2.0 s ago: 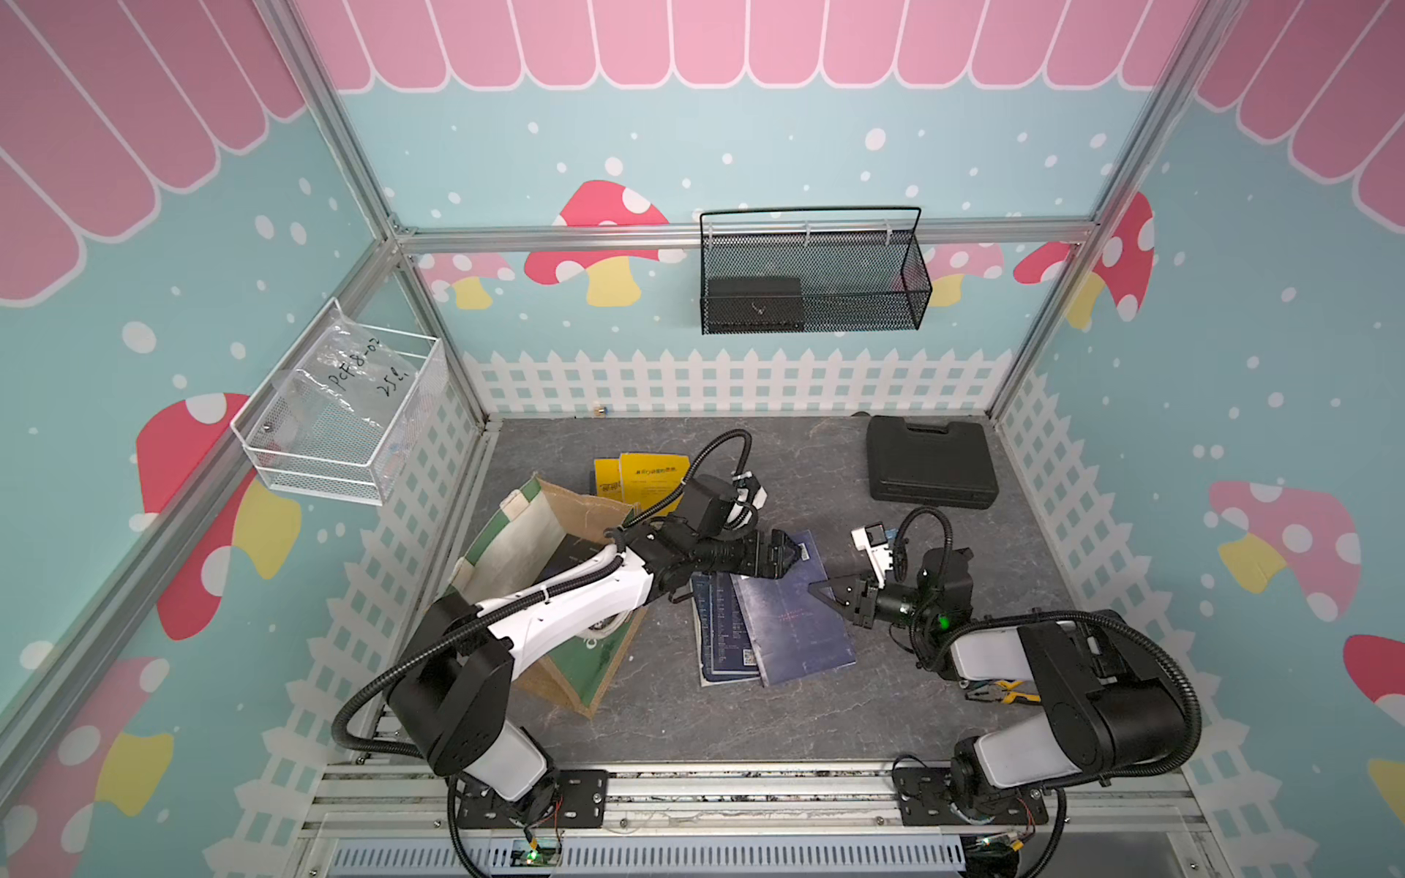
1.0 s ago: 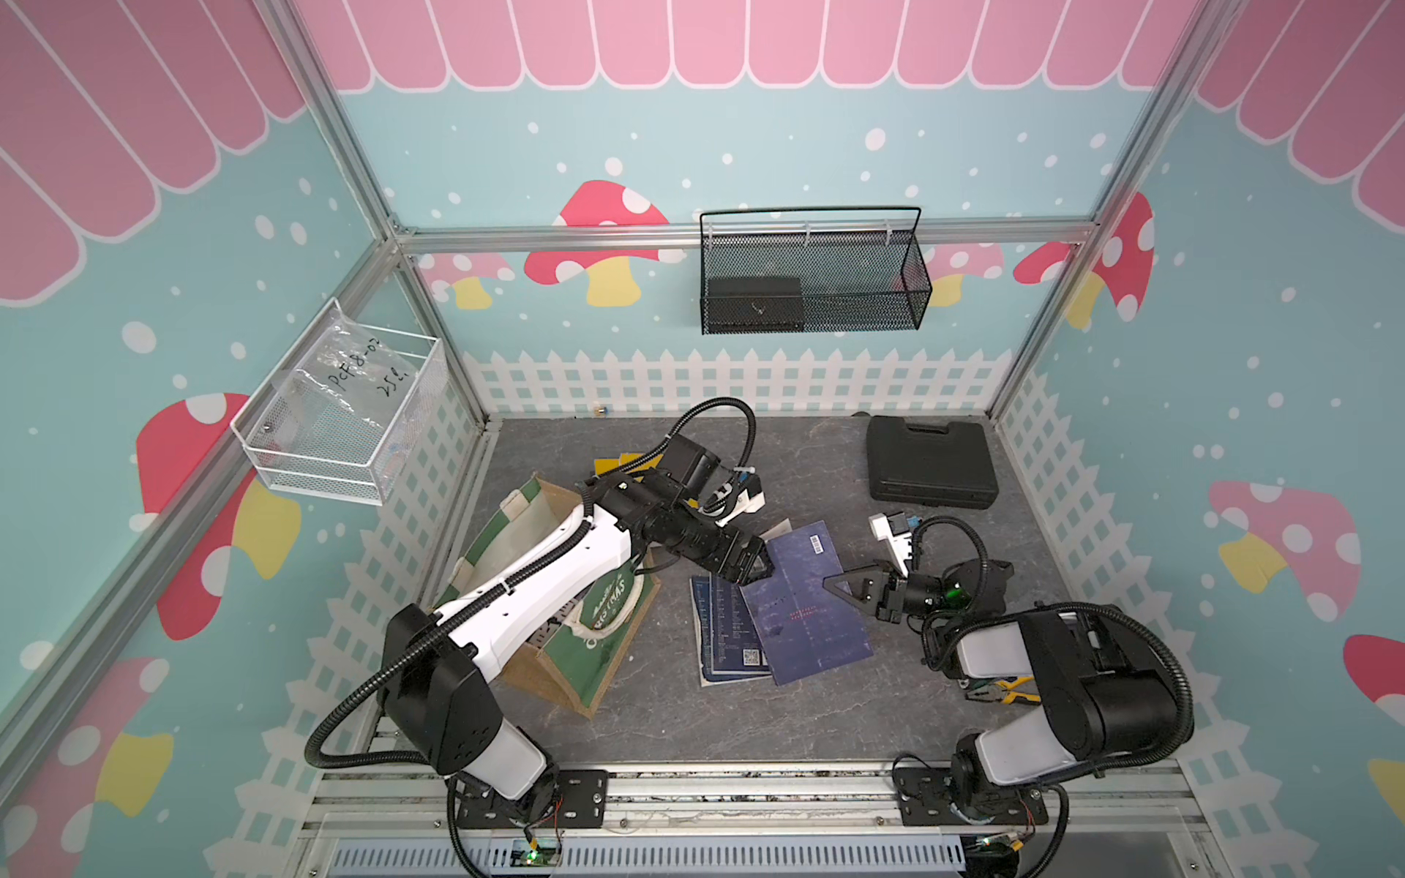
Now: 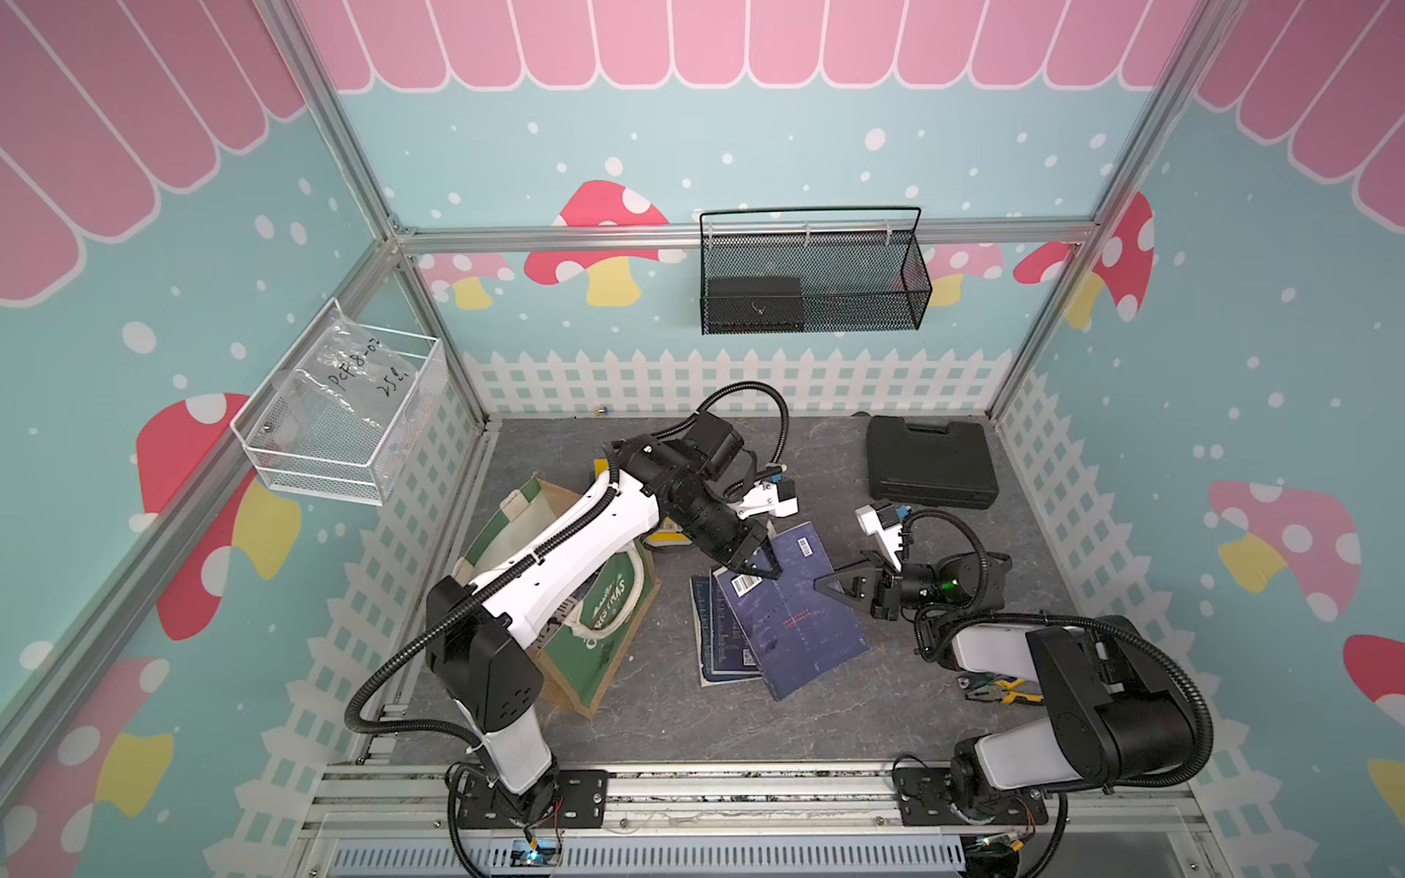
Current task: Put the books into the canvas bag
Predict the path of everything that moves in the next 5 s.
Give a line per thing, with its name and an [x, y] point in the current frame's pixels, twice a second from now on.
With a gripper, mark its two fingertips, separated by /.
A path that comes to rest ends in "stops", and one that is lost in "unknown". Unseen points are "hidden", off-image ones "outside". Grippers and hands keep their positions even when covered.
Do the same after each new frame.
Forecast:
purple-navy book: [790, 610] [750, 550] [628, 488] [562, 493] [547, 542] [552, 566] [555, 576] [557, 582] stops
robot's left gripper: [772, 572]/[776, 575] [749, 534]/[755, 537] [616, 458]/[625, 459] [501, 483]/[510, 478] [507, 519]/[513, 512] [552, 551]/[557, 545] [558, 559]/[563, 552] [555, 582]/[572, 556] [514, 575]/[553, 527] [599, 524]/[658, 502] [721, 564]/[776, 562]
robot's right gripper: [815, 582]/[813, 578] [814, 558]/[801, 534] [790, 479]/[795, 463] [793, 495]/[823, 480] [809, 513]/[849, 498] [809, 515]/[849, 499] [800, 528]/[840, 512] [795, 540]/[834, 521] [789, 549]/[827, 529] [786, 552]/[823, 534] [789, 568]/[828, 556]

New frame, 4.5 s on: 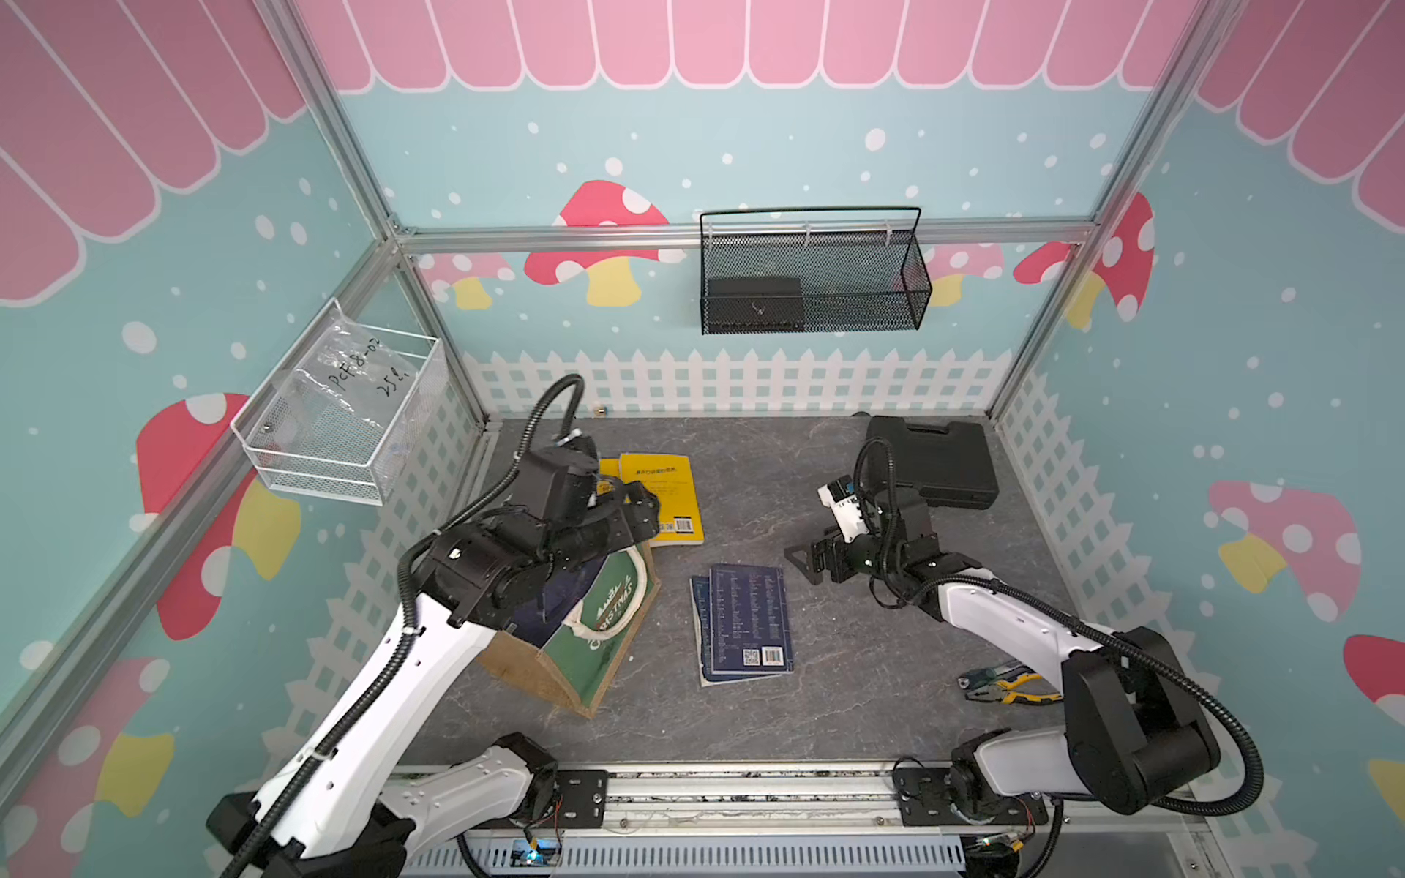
navy book with QR codes: [749, 619] [749, 619] [749, 619] [749, 619] [749, 619] [753, 619] [756, 614] [760, 608] [771, 597] [779, 584] [786, 571]
robot's left gripper: [599, 524]/[658, 502] [721, 564]/[776, 562] [715, 604]/[767, 598] [709, 617]/[759, 609] [706, 617]/[755, 608] [714, 614]/[762, 605] [721, 610]/[766, 599] [727, 607]/[767, 597] [719, 601]/[764, 597] [705, 522]/[755, 515] [735, 521]/[781, 515]
robot's right gripper: [786, 552]/[823, 534] [790, 568]/[828, 556] [787, 600]/[821, 587] [780, 608]/[812, 597] [774, 612]/[804, 601] [767, 618]/[793, 608] [764, 604]/[786, 594] [764, 604]/[780, 596] [779, 596]/[781, 595] [794, 565]/[797, 563] [794, 563]/[797, 560]

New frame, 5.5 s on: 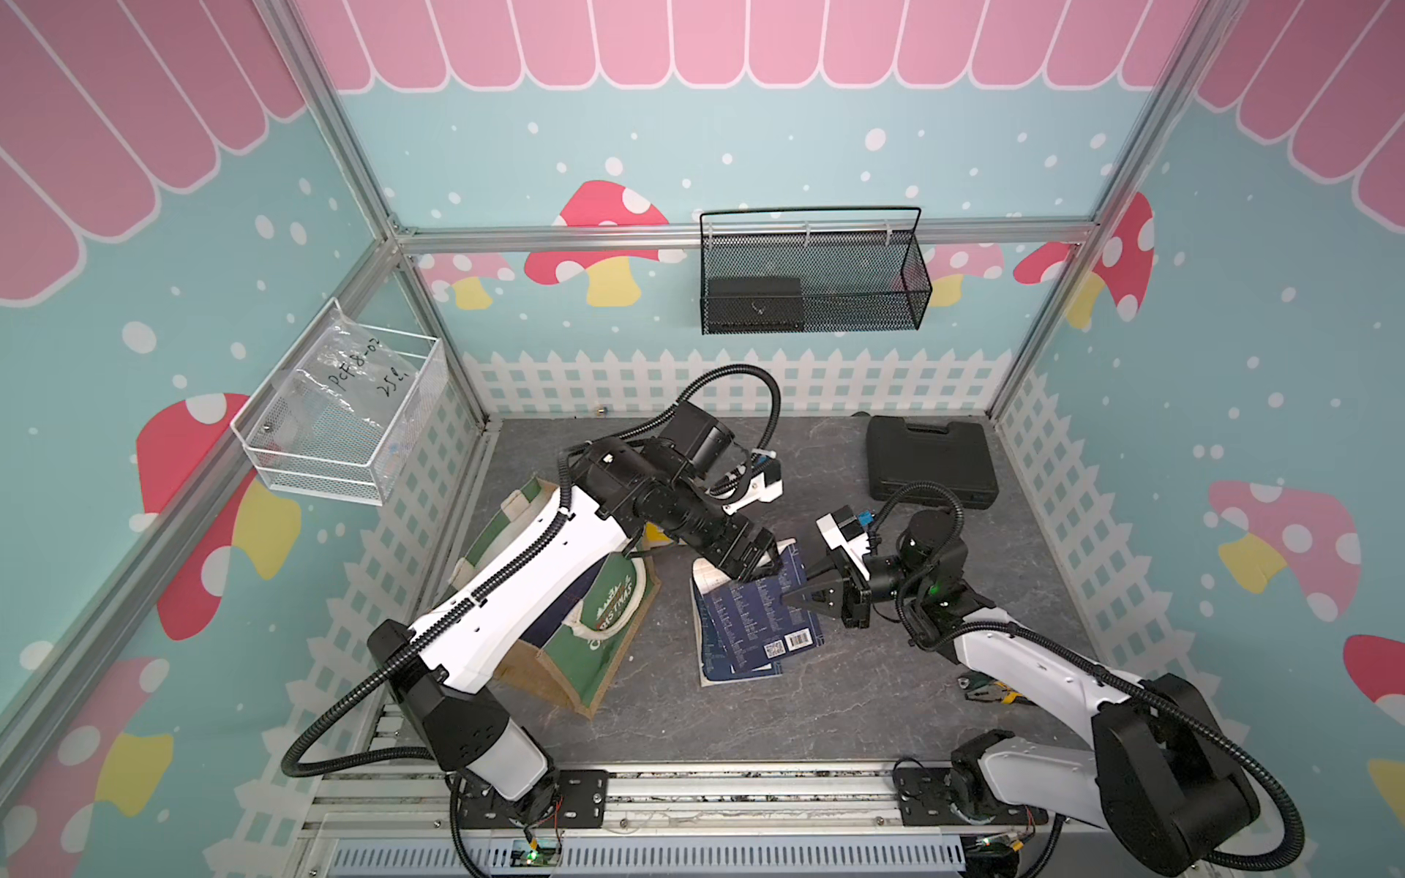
navy book with QR codes: [762, 608] [760, 610] [747, 585] [649, 502] [603, 507] [574, 538] [551, 565] [553, 581] stops
robot's left gripper: [734, 537]/[776, 568] [743, 566]/[762, 586] [747, 566]/[751, 570] [626, 474]/[632, 474] [509, 511]/[513, 507] [512, 541]/[514, 536] [540, 559]/[542, 554] [537, 567]/[548, 536] [518, 515]/[548, 472] [676, 498]/[726, 492] [716, 583]/[763, 585]
robot's right gripper: [781, 596]/[780, 591] [782, 601]/[780, 596] [781, 607]/[771, 578] [771, 594]/[769, 555] [767, 596]/[769, 561] [767, 595]/[769, 560] [767, 595]/[769, 561] [767, 596]/[770, 562] [765, 592]/[772, 561] [764, 585]/[788, 567] [777, 597]/[810, 585]

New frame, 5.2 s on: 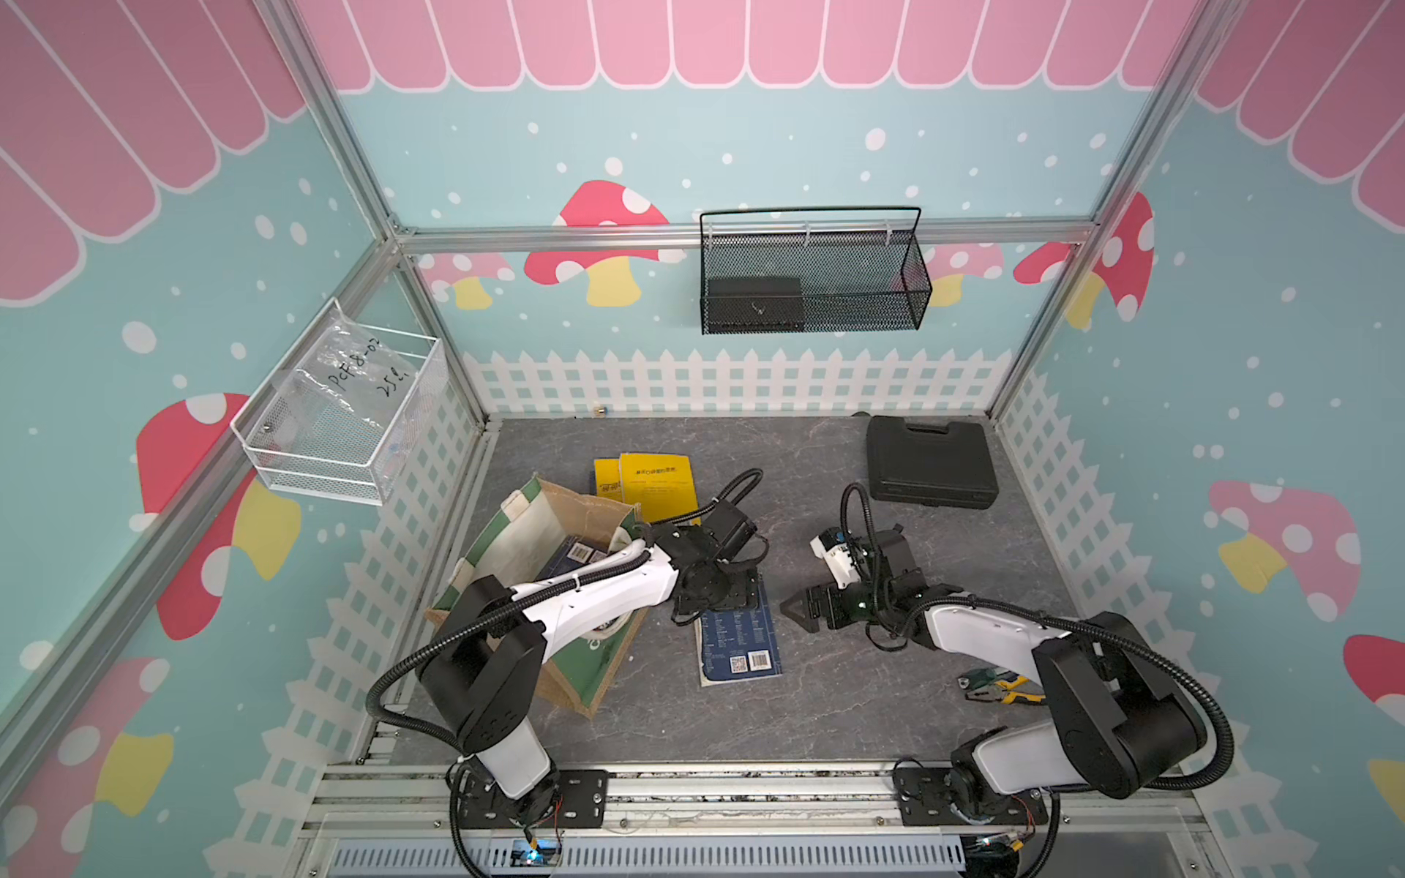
blue book with QR codes: [735, 628] [734, 629] [729, 630] [724, 630] [741, 626] [785, 615] [820, 609] [840, 607] [855, 605] [850, 596] [840, 583]
robot's left gripper: [707, 601]/[754, 598] [697, 620]/[740, 609] [682, 621]/[727, 610] [679, 614]/[725, 603] [686, 630]/[730, 619] [731, 613]/[770, 599] [745, 610]/[780, 595] [768, 608]/[804, 597] [800, 608]/[838, 605] [817, 605]/[852, 601] [822, 609]/[845, 605]
robot's right gripper: [781, 608]/[817, 598] [780, 613]/[814, 603] [778, 617]/[812, 606] [776, 616]/[809, 605] [772, 618]/[803, 606] [769, 609]/[797, 603] [763, 603]/[769, 591] [820, 561]/[851, 562] [853, 586]/[894, 601] [846, 585]/[881, 598] [836, 583]/[859, 595]

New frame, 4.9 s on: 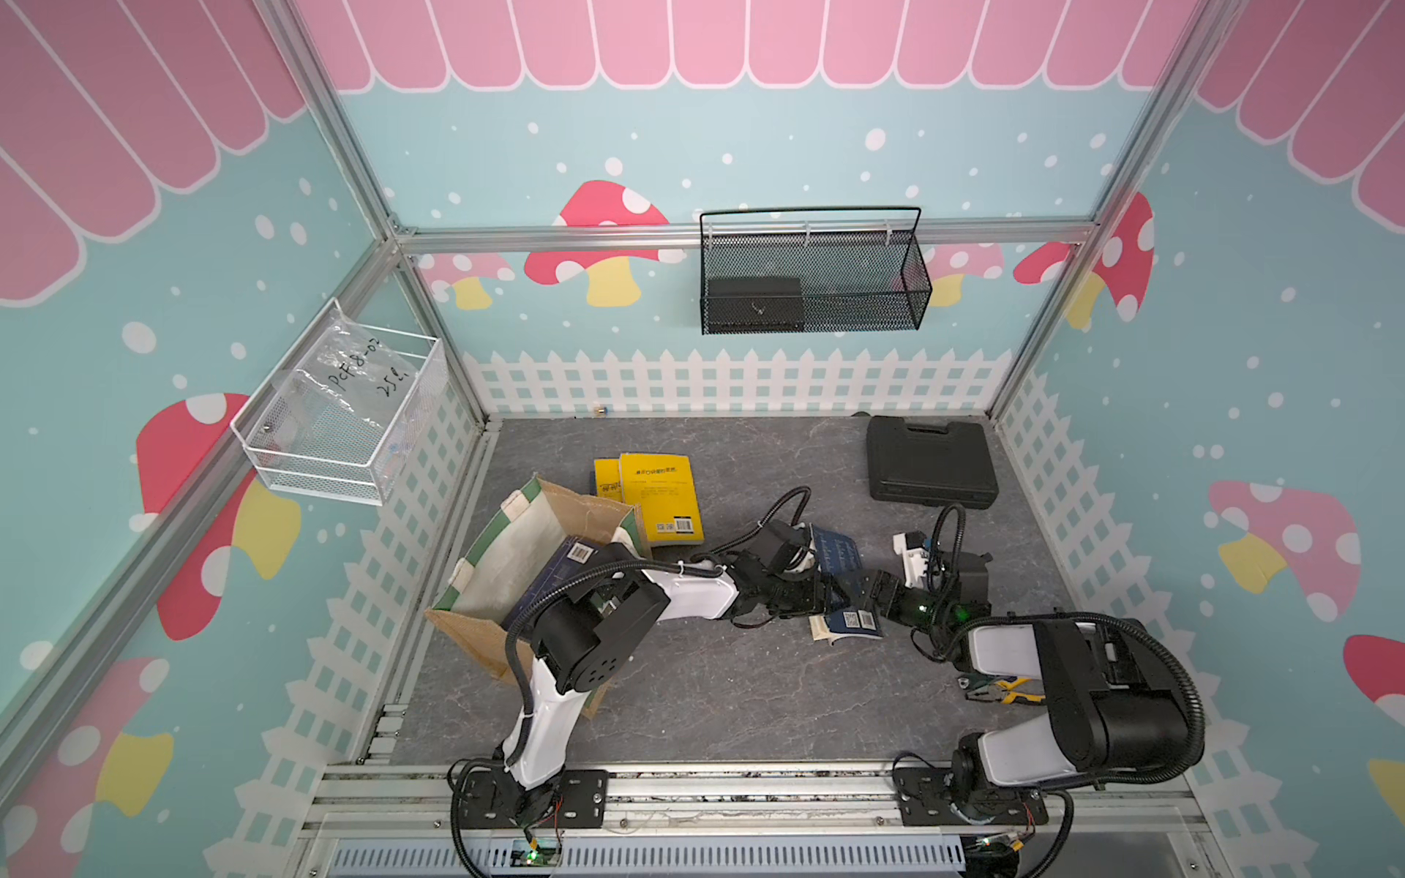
blue book with QR codes: [841, 584] [838, 581] [834, 577] [809, 577] [775, 596] [747, 583] [641, 514] [522, 507] [540, 560] [552, 586] [558, 586]
robot's left gripper: [821, 607]/[850, 603] [822, 602]/[823, 602] [795, 596]/[822, 594] [734, 527]/[782, 544] [718, 544]/[760, 574] [748, 566]/[751, 568] [594, 482]/[599, 482] [500, 505]/[504, 501] [541, 551]/[543, 547] [551, 578]/[560, 554] [495, 580]/[521, 516]
robot's right gripper: [837, 580]/[862, 592] [826, 600]/[843, 611] [833, 595]/[834, 596] [810, 598]/[809, 596] [785, 616]/[783, 613] [774, 621]/[769, 611] [770, 611]/[764, 581] [767, 611]/[765, 584] [766, 610]/[765, 583] [745, 554]/[748, 526] [648, 485]/[660, 454]

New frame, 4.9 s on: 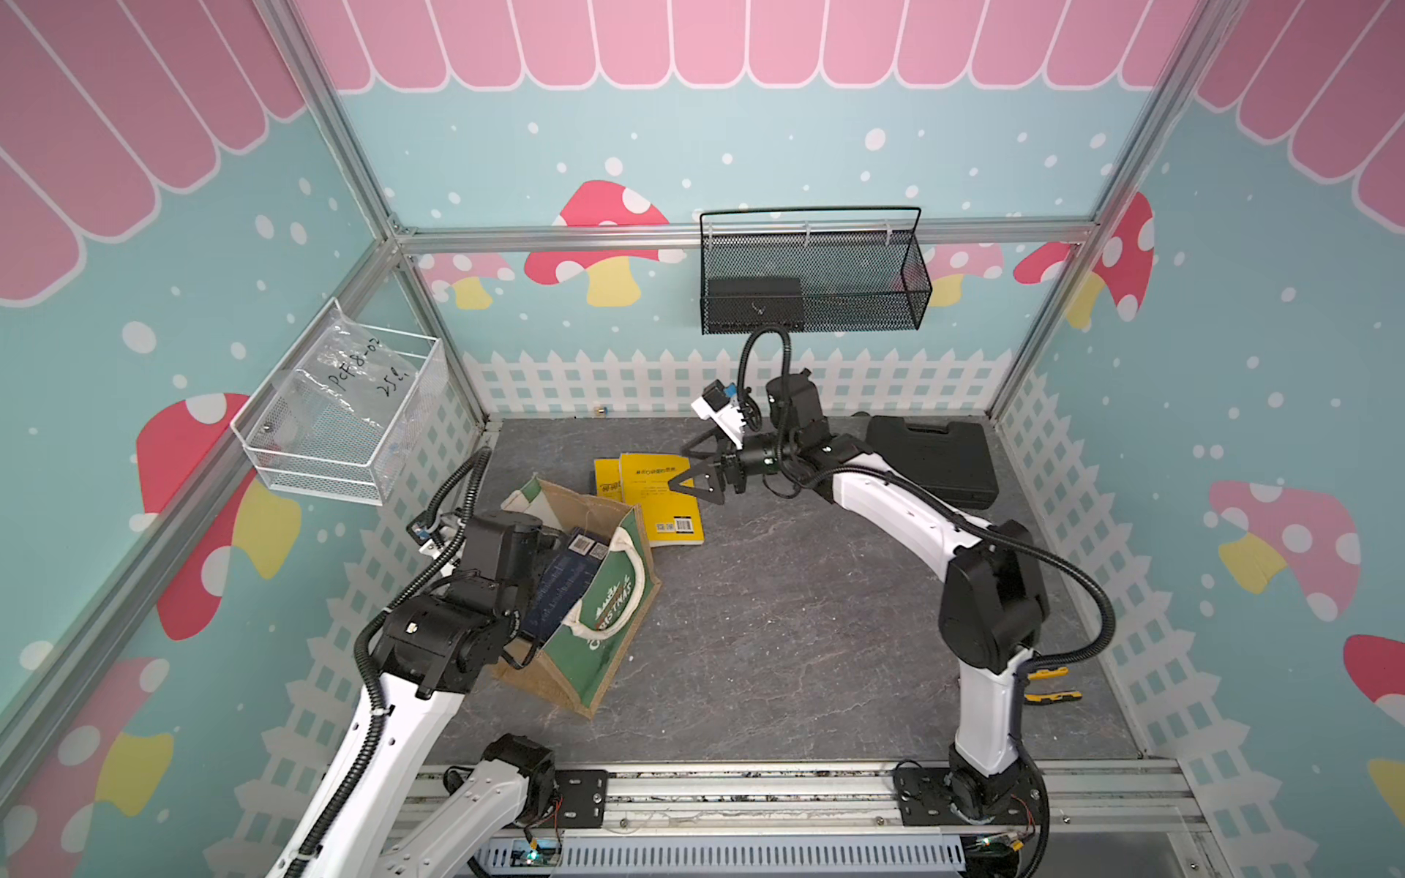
blue book with QR codes: [558, 586] [558, 586] [558, 586] [558, 585] [582, 582] [680, 564] [812, 530] [850, 511] stops
green and tan canvas bag: [549, 597] [549, 597] [552, 596] [554, 595] [575, 595] [672, 577] [807, 537] [840, 516] stops
yellow book: [661, 498] [661, 498] [661, 498] [661, 498] [666, 489] [680, 467] [692, 454] stops
thick yellow book: [632, 498] [632, 498] [632, 498] [632, 498] [640, 496] [664, 489] [687, 485] stops
robot's left gripper: [508, 589]/[532, 525] [459, 566]/[498, 504] [460, 567]/[500, 508] [461, 565]/[502, 507] [457, 561]/[499, 503] [459, 554]/[501, 497] [500, 530]/[539, 479] [556, 528]/[596, 489] [559, 533]/[595, 492] [560, 531]/[591, 490] [594, 519]/[625, 482]
robot's right gripper: [669, 484]/[680, 453] [598, 503]/[613, 469] [594, 498]/[599, 490] [601, 504]/[607, 491] [621, 505]/[622, 503] [764, 486]/[766, 484] [910, 448]/[912, 448] [847, 435]/[888, 419] [664, 457]/[700, 425] [631, 466]/[671, 448] [689, 447]/[734, 444]

